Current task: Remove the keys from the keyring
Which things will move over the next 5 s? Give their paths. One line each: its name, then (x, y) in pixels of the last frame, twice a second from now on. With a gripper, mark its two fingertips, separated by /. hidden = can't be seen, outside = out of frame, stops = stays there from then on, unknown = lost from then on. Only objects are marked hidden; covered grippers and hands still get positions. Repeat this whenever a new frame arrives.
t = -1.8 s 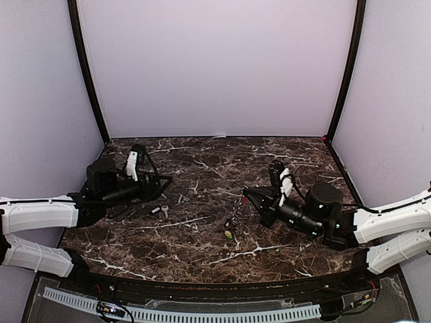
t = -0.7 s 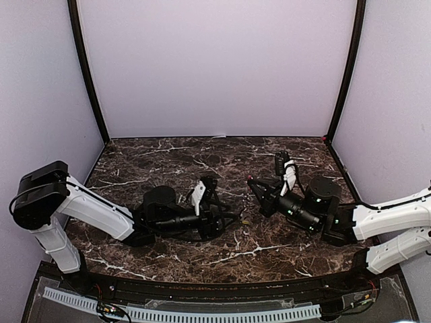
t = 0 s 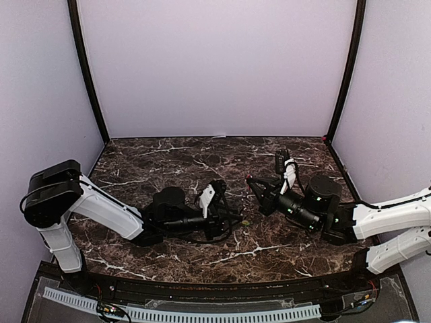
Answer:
large metal keyring with red grip: (245, 198) (244, 198) (243, 197) (242, 195) (248, 208) (242, 216) (236, 224) (235, 240) (233, 249) (231, 245) (229, 241)
key with black tag: (241, 215) (240, 215) (241, 214) (242, 213) (242, 220) (235, 224) (229, 229) (222, 234) (216, 237) stops
robot's left gripper: (237, 212)/(241, 219) (240, 212)/(244, 219) (241, 212)/(245, 218) (243, 214)/(244, 215) (242, 220)/(242, 221) (233, 220)/(234, 220) (234, 226)/(234, 226) (225, 234)/(225, 235) (221, 236)/(221, 236) stops
robot's right gripper: (249, 178)/(249, 178) (249, 179)/(249, 178) (249, 178)/(249, 178) (249, 178)/(249, 178) (253, 182)/(253, 182) (253, 196)/(262, 193) (251, 214)/(257, 203) (241, 235)/(246, 218) (231, 240)/(238, 224) (226, 234)/(231, 223) (225, 231)/(226, 230)

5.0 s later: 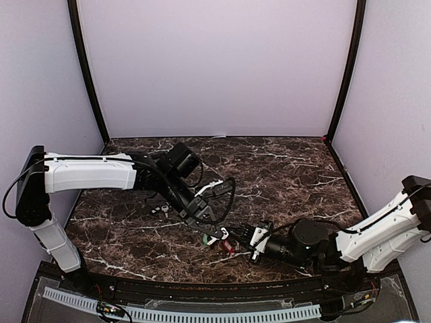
large metal keyring with red grip: (229, 242) (229, 236) (230, 233) (234, 232) (233, 235) (230, 236) (226, 236) (228, 243) (233, 248) (233, 248) (231, 245)
key with black tag: (216, 238) (214, 235) (213, 232) (215, 229) (214, 226) (213, 226) (211, 229) (211, 235) stops
robot's left gripper: (221, 237)/(221, 237) (219, 231)/(219, 232) (218, 228)/(218, 228) (222, 226)/(222, 226) (221, 220)/(221, 221) (220, 223)/(219, 223) (215, 228)/(215, 228) (217, 233)/(217, 233) stops
robot's right gripper: (225, 231)/(226, 229) (230, 226)/(230, 226) (236, 225)/(236, 225) (242, 222)/(242, 221) (243, 230)/(250, 216) (244, 224)/(251, 207) (232, 229)/(235, 207) (236, 235)/(233, 213) (231, 243)/(225, 224) (226, 241)/(223, 234) (227, 237)/(226, 235)

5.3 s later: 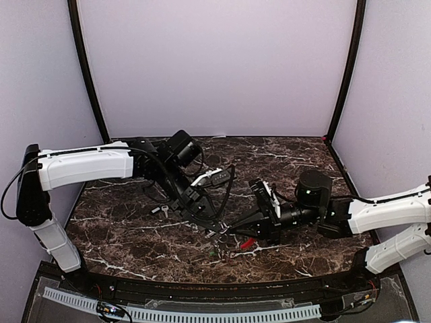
large metal keyring with red grip: (233, 241) (234, 237) (234, 235) (235, 235) (235, 233) (234, 232) (229, 235) (226, 243) (227, 253) (230, 254) (230, 248)
key with black tag: (213, 233) (213, 227) (213, 226) (212, 224) (212, 222) (211, 219) (211, 223) (211, 226) (216, 235) (218, 263) (215, 260)
robot's left gripper: (219, 229)/(219, 230) (218, 224)/(218, 224) (216, 224)/(216, 224) (217, 219)/(217, 219) (218, 216)/(218, 217) (217, 214)/(217, 215) (215, 219)/(215, 219) (213, 222)/(212, 223) (217, 214)/(216, 218) (211, 197)/(215, 206) (217, 205)/(219, 210)
robot's right gripper: (230, 230)/(230, 228) (231, 219)/(231, 217) (233, 214)/(232, 213) (234, 215)/(234, 214) (235, 216)/(235, 214) (231, 216)/(231, 215) (219, 224)/(219, 222) (219, 232)/(219, 230) (220, 245)/(220, 243) (225, 239)/(225, 238) (226, 227)/(226, 226)

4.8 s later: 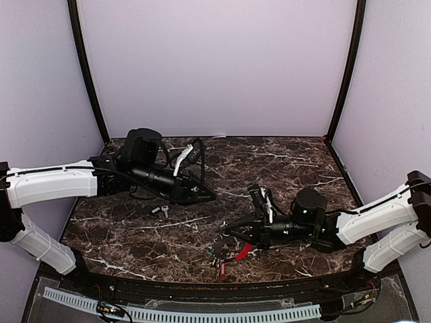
large metal keyring with red grip: (230, 249) (230, 247) (230, 247) (230, 247) (229, 251) (229, 255) (230, 261) (228, 263) (230, 261) (224, 251) (221, 245)
key with black tag: (215, 260) (214, 259) (215, 258) (215, 260) (224, 240) (230, 232) (231, 241) (229, 241) (230, 240) (231, 237) (232, 235)
robot's left gripper: (213, 193)/(215, 198) (220, 221)/(221, 228) (223, 222)/(224, 226) (223, 226)/(223, 226) (221, 226)/(221, 227) (226, 235)/(226, 235) (226, 241)/(226, 241) (225, 242)/(225, 242) (225, 240)/(225, 240) (221, 232)/(221, 232) (219, 222)/(218, 222)
robot's right gripper: (226, 229)/(226, 228) (226, 226)/(226, 225) (226, 226)/(226, 225) (226, 226)/(227, 225) (246, 221)/(246, 205) (240, 232)/(237, 217) (235, 237)/(232, 229) (232, 238)/(231, 234) (234, 236)/(234, 236) (234, 236)/(234, 236) (231, 239)/(231, 239)

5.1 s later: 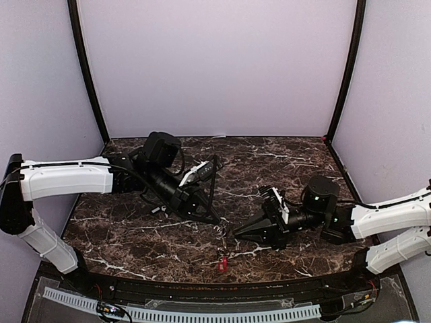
large metal keyring with red grip: (222, 244) (225, 242) (222, 245) (221, 242) (220, 242) (220, 240) (220, 240) (220, 229) (204, 195) (162, 160) (160, 159)
key with black tag: (233, 234) (232, 234) (227, 233) (225, 233) (225, 232) (226, 232) (228, 232) (228, 230) (241, 211) (212, 222) (186, 220)
robot's left gripper: (219, 222)/(219, 222) (219, 221)/(218, 221) (218, 221)/(218, 221) (218, 221)/(217, 221) (217, 220)/(217, 220) (214, 216)/(214, 216) (213, 214)/(213, 214) (214, 203)/(214, 203) (194, 172)/(194, 172) (145, 135)/(145, 135) (146, 145)/(146, 145)
robot's right gripper: (235, 236)/(234, 233) (234, 236)/(233, 219) (225, 238)/(224, 221) (223, 238)/(221, 228) (221, 234)/(221, 231) (222, 231)/(222, 230) (221, 233)/(221, 232) (218, 235)/(218, 235) (243, 201)/(244, 200) (217, 230)/(217, 229) (184, 216)/(184, 216)

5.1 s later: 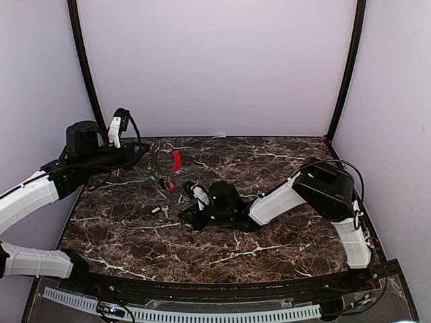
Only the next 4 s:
large metal keyring with red grip: (164, 163) (164, 169) (169, 170) (209, 188) (234, 190) (243, 186) (243, 184) stops
robot's left gripper: (148, 146)/(149, 146) (152, 149)/(152, 149) (157, 151)/(158, 152) (201, 176)/(201, 176) (233, 169)/(233, 169) (240, 171)/(244, 173) (232, 168)/(246, 174) (194, 153)/(210, 156) (88, 169)/(105, 159)
robot's right gripper: (180, 215)/(181, 215) (186, 217)/(196, 209) (215, 193)/(226, 182) (247, 179)/(264, 172) (266, 183)/(285, 178) (266, 186)/(285, 181) (260, 180)/(280, 176) (259, 158)/(279, 156) (328, 150)/(346, 156)

